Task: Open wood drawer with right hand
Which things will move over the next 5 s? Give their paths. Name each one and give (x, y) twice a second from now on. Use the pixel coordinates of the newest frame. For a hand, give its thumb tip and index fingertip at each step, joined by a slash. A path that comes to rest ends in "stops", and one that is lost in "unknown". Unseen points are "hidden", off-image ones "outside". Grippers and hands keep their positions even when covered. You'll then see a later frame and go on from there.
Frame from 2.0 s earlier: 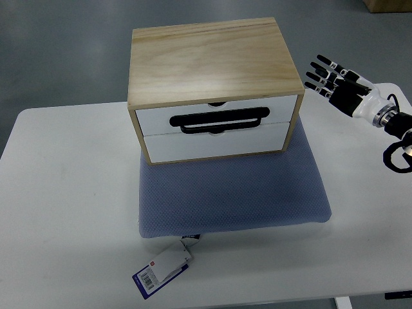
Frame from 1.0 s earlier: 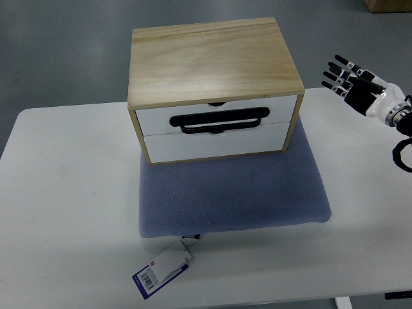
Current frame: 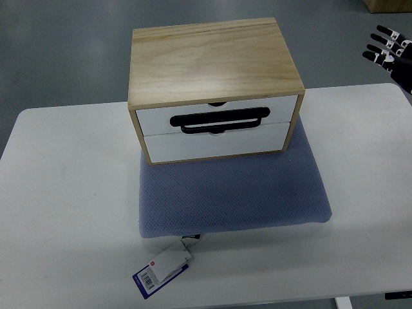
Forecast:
white-fronted wooden drawer with black handle: (217, 117) (217, 117) (217, 117) (217, 117) (217, 117) (217, 117) (217, 117) (217, 117) (217, 118) (216, 123) (216, 130)
black and white robot hand: (363, 54)/(377, 27) (369, 38)/(370, 0) (337, 92)/(306, 26) (288, 131)/(243, 74) (254, 149)/(203, 100) (240, 148)/(196, 106) (238, 156)/(192, 120) (240, 157)/(199, 119) (243, 162)/(209, 128) (246, 173)/(205, 137) (246, 190)/(200, 155)

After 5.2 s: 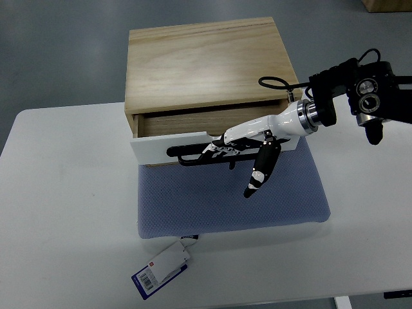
black and white robot hand: (246, 196)/(198, 162) (245, 203)/(196, 168) (245, 201)/(194, 166) (244, 200)/(192, 164) (243, 197)/(192, 160) (241, 194)/(191, 156) (238, 190)/(188, 152) (234, 185)/(182, 149) (241, 168)/(188, 126) (271, 77)/(231, 30) (332, 12)/(316, 5)

